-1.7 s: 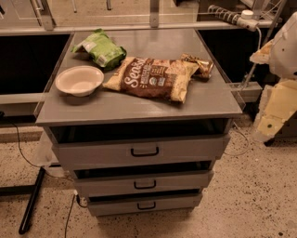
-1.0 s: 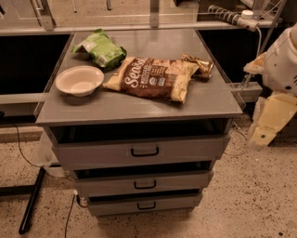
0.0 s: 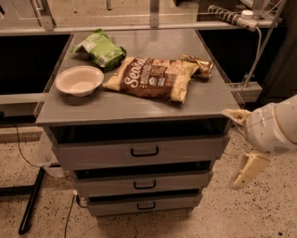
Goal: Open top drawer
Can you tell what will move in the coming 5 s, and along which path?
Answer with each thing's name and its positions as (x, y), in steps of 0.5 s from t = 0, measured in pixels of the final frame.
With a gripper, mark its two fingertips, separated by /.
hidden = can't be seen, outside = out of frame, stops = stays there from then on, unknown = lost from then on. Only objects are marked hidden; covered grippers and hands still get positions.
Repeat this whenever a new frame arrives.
robot gripper with yellow fingers: (222, 112)/(232, 187) (215, 116)/(222, 187) (207, 119)/(212, 186) (203, 122)/(204, 183) (198, 123)/(198, 179) (192, 123)/(192, 178) (188, 125)/(189, 175) (186, 129)/(186, 167) (185, 135)/(184, 157) (184, 139)/(183, 153) (184, 139)/(183, 154)

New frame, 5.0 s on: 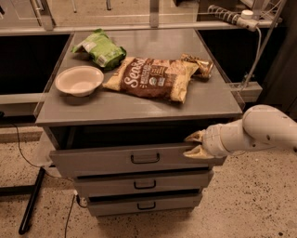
robot gripper with yellow fingers: (184, 139)/(183, 154) (184, 139)/(183, 154) (184, 138)/(183, 156) (184, 137)/(183, 159) (185, 141)/(184, 159) (187, 146)/(186, 159) (187, 147)/(187, 159) (186, 146)/(186, 161) (185, 143)/(185, 164) (184, 142)/(185, 167) (187, 148)/(188, 167)

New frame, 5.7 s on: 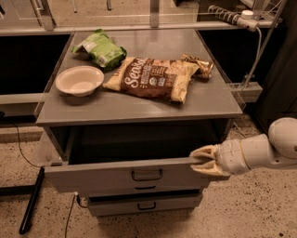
gray drawer with black handle: (142, 159) (142, 160) (142, 160) (142, 160) (142, 160) (142, 160) (142, 162) (142, 170) stops
robot gripper with yellow fingers: (190, 155)/(191, 166) (191, 158)/(191, 170) (191, 159)/(192, 171) (190, 158)/(192, 174) (188, 155)/(194, 185) (191, 151)/(197, 196) (191, 159)/(195, 189) (194, 174)/(196, 192) (194, 179)/(196, 192) stops

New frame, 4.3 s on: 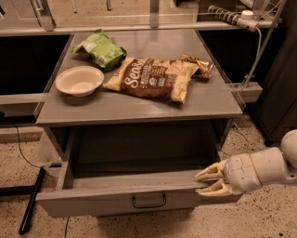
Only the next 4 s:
gray drawer with black handle: (142, 171) (142, 171) (142, 170) (142, 173) (142, 177) (142, 180) stops
robot gripper with yellow fingers: (194, 178)/(196, 191) (193, 178)/(195, 190) (191, 173)/(201, 208) (195, 175)/(202, 209) (198, 185)/(202, 210) (200, 194)/(203, 209) (202, 195)/(203, 210) (203, 196)/(204, 212) (203, 197)/(205, 213)

